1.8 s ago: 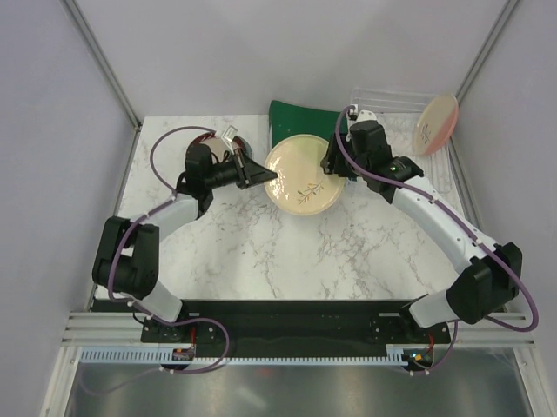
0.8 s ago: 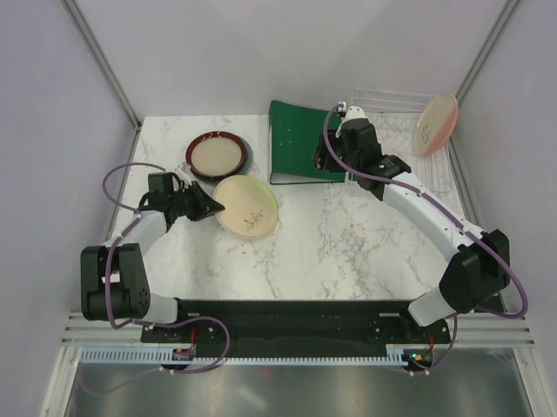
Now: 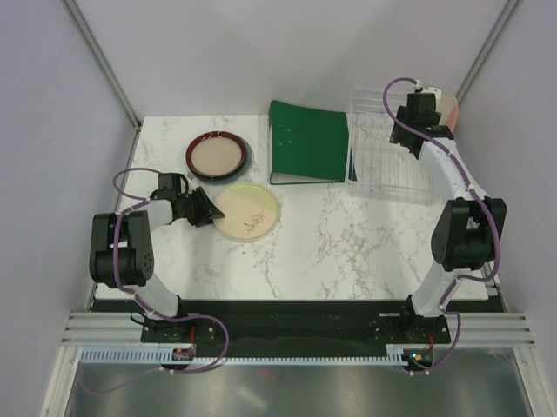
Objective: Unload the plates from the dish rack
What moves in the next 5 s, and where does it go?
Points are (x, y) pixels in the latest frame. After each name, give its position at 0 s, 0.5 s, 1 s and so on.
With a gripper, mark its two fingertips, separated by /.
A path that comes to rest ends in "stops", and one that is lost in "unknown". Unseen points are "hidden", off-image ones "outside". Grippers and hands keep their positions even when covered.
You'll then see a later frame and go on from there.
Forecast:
cream and pink plate with twig motif: (436, 125) (436, 125) (436, 125) (436, 125) (436, 123) (436, 123) (435, 117) (385, 132) (343, 148) (323, 163) (322, 161)
robot's left gripper: (216, 219)/(223, 214) (196, 221)/(214, 211) (200, 206)/(219, 196) (210, 203)/(228, 194) (219, 204)/(237, 196) (226, 204)/(246, 196) (230, 200)/(251, 193) (250, 191)/(265, 184) (280, 188)/(287, 180) (302, 178)/(306, 171) (302, 168)/(302, 167)
robot's right gripper: (401, 138)/(421, 142) (423, 129)/(443, 134) (437, 116)/(457, 120) (447, 120)/(463, 124) (448, 123)/(448, 123) (453, 123)/(453, 123) (454, 117)/(454, 117) (405, 122)/(405, 122) (368, 153)/(368, 153) (346, 167)/(346, 167) (348, 165)/(348, 165)

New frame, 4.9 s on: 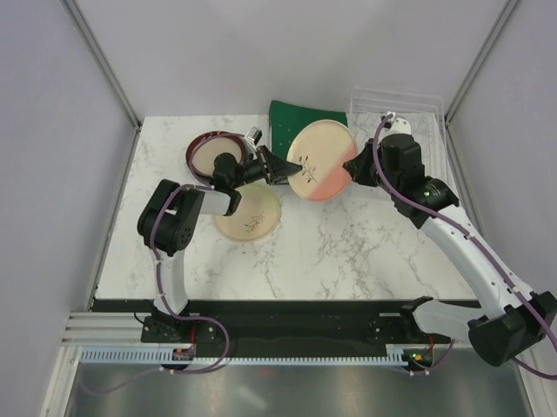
cream and green plate with twig motif: (246, 212) (246, 212) (246, 212) (246, 212) (245, 212) (241, 210) (238, 209) (236, 209) (236, 210) (238, 210) (231, 216)
cream and pink plate with twig motif: (322, 160) (319, 167) (314, 177) (300, 190) (265, 197) (251, 202) (242, 204) (237, 203) (235, 205) (238, 209) (230, 216)
robot's left gripper: (303, 170)/(303, 169) (299, 176)/(299, 174) (291, 182)/(292, 181) (278, 203)/(280, 202) (242, 200)/(244, 199) (232, 214)/(234, 213) (221, 207)/(223, 205) (214, 208)/(216, 207) (215, 213)/(217, 211) (214, 225)/(223, 213) (195, 229)/(213, 213)
robot's right gripper: (348, 166)/(348, 166) (341, 175)/(354, 177) (334, 181)/(352, 183) (328, 176)/(348, 177) (327, 175)/(347, 176) (327, 176)/(347, 177) (325, 178)/(345, 178) (323, 181)/(343, 181) (323, 183)/(343, 183) stops

